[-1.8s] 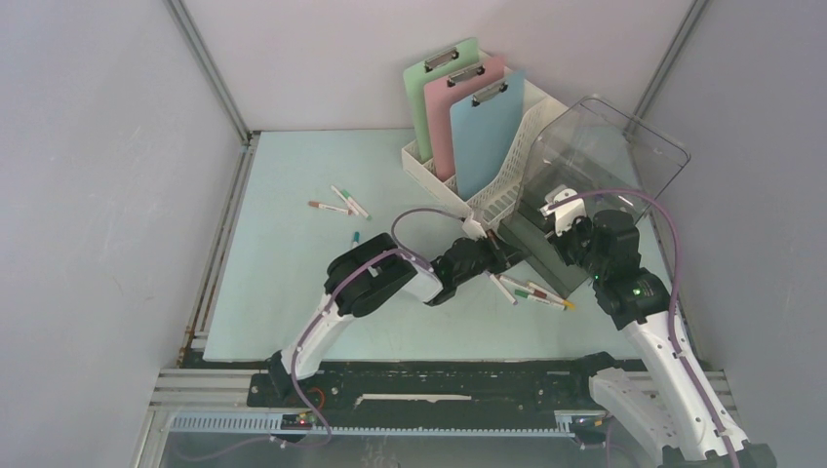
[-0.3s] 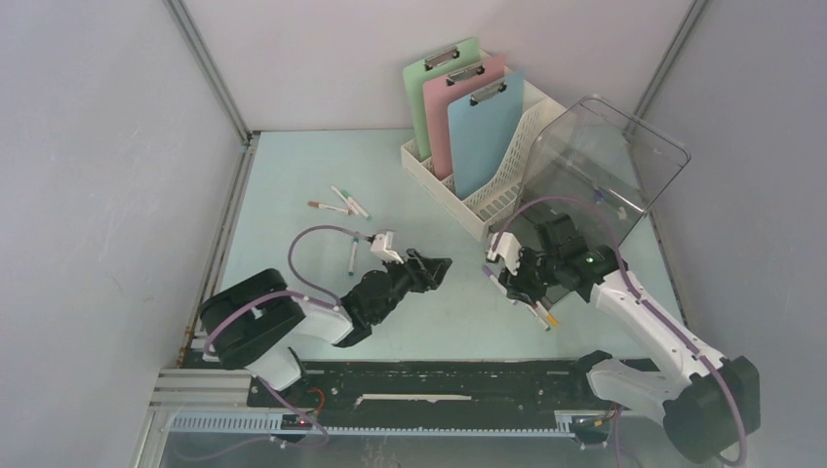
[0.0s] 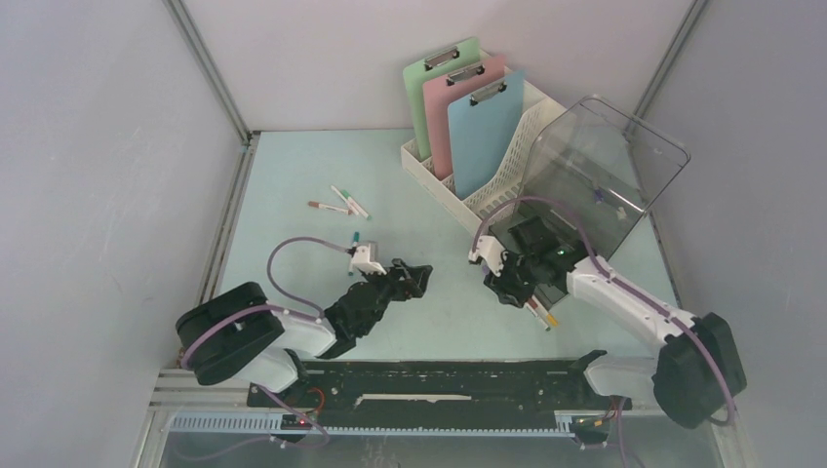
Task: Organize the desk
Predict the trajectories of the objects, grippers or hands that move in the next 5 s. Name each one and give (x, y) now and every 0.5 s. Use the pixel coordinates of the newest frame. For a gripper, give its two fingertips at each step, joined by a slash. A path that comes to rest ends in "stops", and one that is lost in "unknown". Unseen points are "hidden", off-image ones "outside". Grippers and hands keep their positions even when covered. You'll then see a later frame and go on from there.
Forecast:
purple-capped marker: (499, 284) (499, 284) (499, 284) (498, 287) (490, 293) (484, 298) (505, 273) (527, 253) (539, 264) hidden hidden
robot's left gripper: (405, 266)/(429, 265) (375, 273)/(403, 269) (375, 275)/(403, 271) (375, 276)/(404, 272) (377, 275)/(405, 272) (381, 273)/(407, 270) (397, 278)/(421, 279) (439, 277)/(459, 280) (458, 284)/(484, 293) (442, 283)/(472, 295) (394, 267)/(429, 275)
robot's right gripper: (501, 301)/(506, 288) (499, 299)/(505, 287) (502, 297)/(507, 288) (499, 296)/(502, 291) (493, 303)/(496, 295) (491, 302)/(491, 302) (508, 281)/(508, 281) (536, 260)/(536, 260) (534, 265)/(543, 257) (526, 269)/(534, 260) (525, 270)/(533, 260)

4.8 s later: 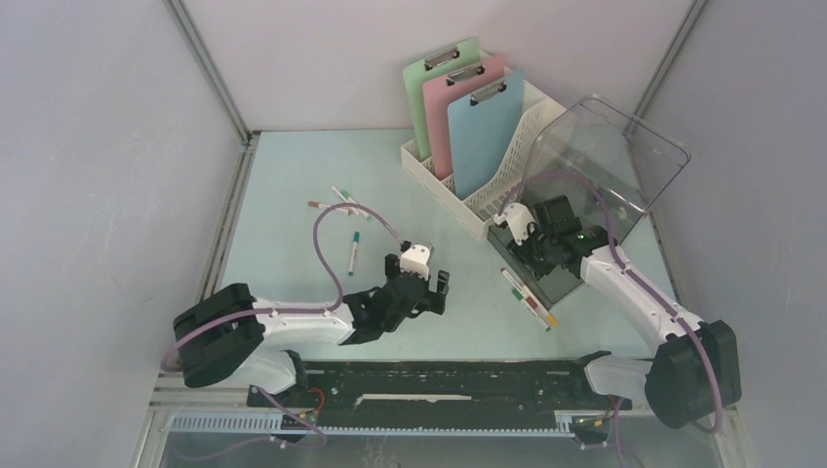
teal-capped marker: (354, 253) hidden hidden (358, 253) (361, 260) (390, 260) (426, 258) (456, 257) (475, 260) (493, 262) (498, 264)
robot's left gripper: (412, 274)/(446, 285) (360, 255)/(395, 254) (346, 258)/(369, 254) (357, 257)/(365, 256) (367, 261)/(368, 261) (395, 264)/(396, 264) (435, 263)/(436, 264) (459, 265)/(459, 266) (484, 267)/(485, 268) (494, 270)/(495, 271) (499, 273)/(500, 273)
robot's right gripper: (525, 270)/(533, 260) (525, 270)/(533, 260) (525, 270)/(532, 261) (523, 271)/(531, 261) (520, 273)/(527, 263) (511, 275)/(518, 265) (500, 278)/(506, 267) (498, 277)/(503, 265) (494, 274)/(498, 262) (494, 267)/(501, 255) (494, 264)/(499, 255)

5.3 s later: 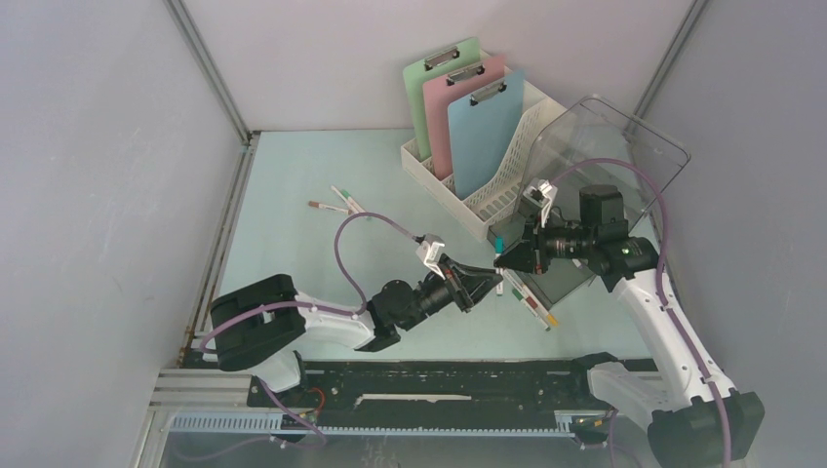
teal-capped marker: (500, 265) (500, 265) (513, 268) (524, 270) (534, 271) (541, 273) (541, 275) hidden hidden hidden hidden
robot's left gripper: (500, 274)/(501, 275) (479, 267)/(492, 277) (415, 264)/(443, 277) (397, 269)/(426, 280) stops
robot's right gripper: (495, 260)/(496, 260) (495, 261)/(496, 260) (507, 267)/(507, 266) (524, 264)/(526, 262) (534, 266)/(535, 264) (536, 269)/(538, 267) (533, 273)/(537, 268) (529, 273)/(534, 268) (510, 290)/(513, 284) (516, 306)/(518, 300) (520, 308)/(524, 301)

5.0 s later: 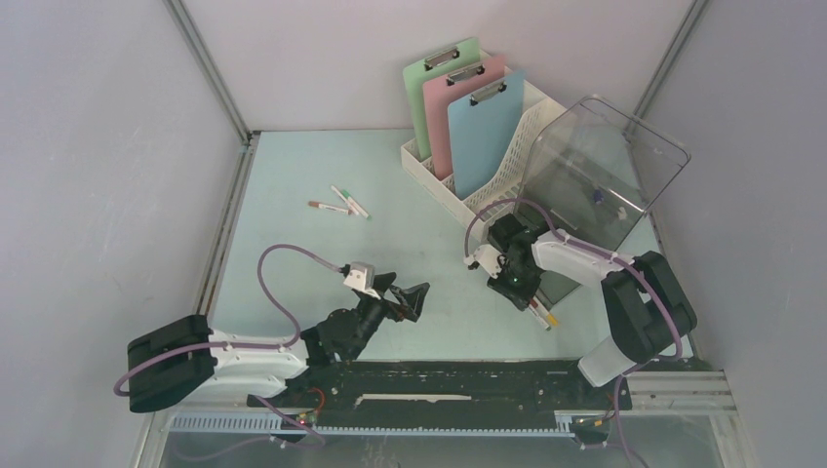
green-capped marker: (531, 309) (531, 309) (534, 309) (534, 309) (533, 309) (532, 312) (527, 315) (519, 315) (529, 291) (541, 266) (552, 263)
robot's left gripper: (396, 273)/(427, 282) (396, 273)/(427, 283) (397, 273)/(427, 283) (397, 274)/(427, 283) (397, 274)/(427, 283) (397, 274)/(427, 284) (398, 274)/(428, 283) (415, 278)/(440, 292) (464, 286)/(483, 306) (483, 292)/(500, 311) (484, 293)/(500, 312)
robot's right gripper: (520, 308)/(524, 301) (521, 308)/(525, 300) (520, 310)/(524, 301) (520, 309)/(524, 300) (522, 308)/(527, 299) (520, 312)/(524, 303) (514, 317)/(516, 314) (507, 310)/(508, 309) (509, 274)/(510, 273) (534, 254)/(536, 253) (546, 252)/(548, 250)

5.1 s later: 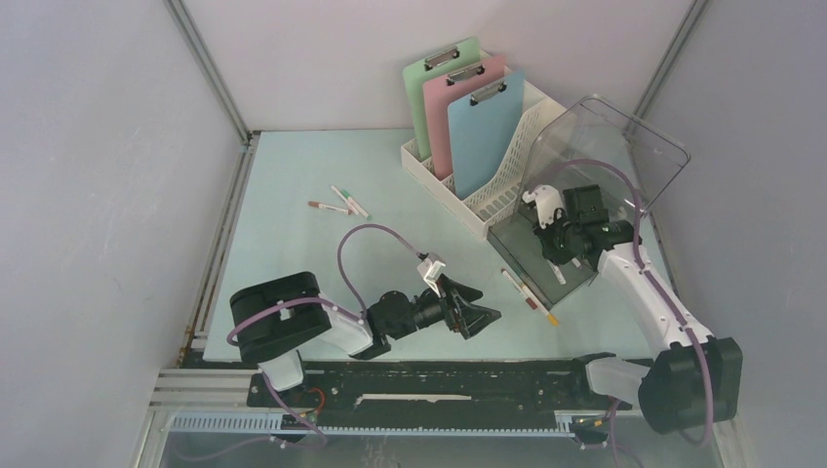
green-capped marker: (553, 264) (542, 275) stops
red-capped marker: (519, 288) (519, 288) (519, 288) (519, 288) (519, 288) (519, 288) (519, 288) (510, 298) (505, 302) (515, 288) (516, 287)
robot's left gripper: (483, 293)/(500, 312) (479, 294)/(496, 312) (467, 292)/(485, 309) (450, 288)/(471, 303) (448, 286)/(469, 300) (448, 286)/(469, 300) (448, 286)/(469, 300) (448, 286)/(469, 300) (448, 286)/(468, 300) (453, 285)/(471, 301) (459, 284)/(477, 300)
robot's right gripper: (546, 253)/(548, 252) (539, 263)/(543, 259) (524, 267)/(529, 262) (501, 293)/(504, 286) (509, 298)/(514, 289) (511, 295)/(517, 285) (512, 296)/(518, 285) (507, 299)/(511, 291) (505, 301)/(505, 301) (502, 288)/(502, 288) (504, 287)/(509, 280)

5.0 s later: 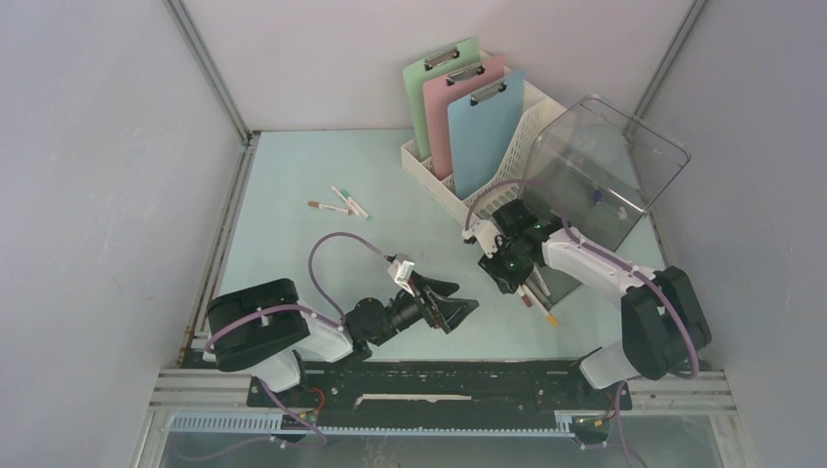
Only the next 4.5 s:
red-capped marker: (516, 287) (516, 287) (513, 289) (508, 292) (502, 285) (509, 271) (530, 261) (537, 263) (539, 269) (551, 253)
robot's right gripper: (503, 290)/(509, 281) (506, 289)/(515, 278) (506, 291)/(511, 284) (505, 291)/(505, 291) (496, 290)/(496, 290) (506, 267)/(506, 267) (535, 253)/(535, 253) (539, 260)/(539, 260) (537, 265)/(539, 263) (534, 267)/(541, 262)

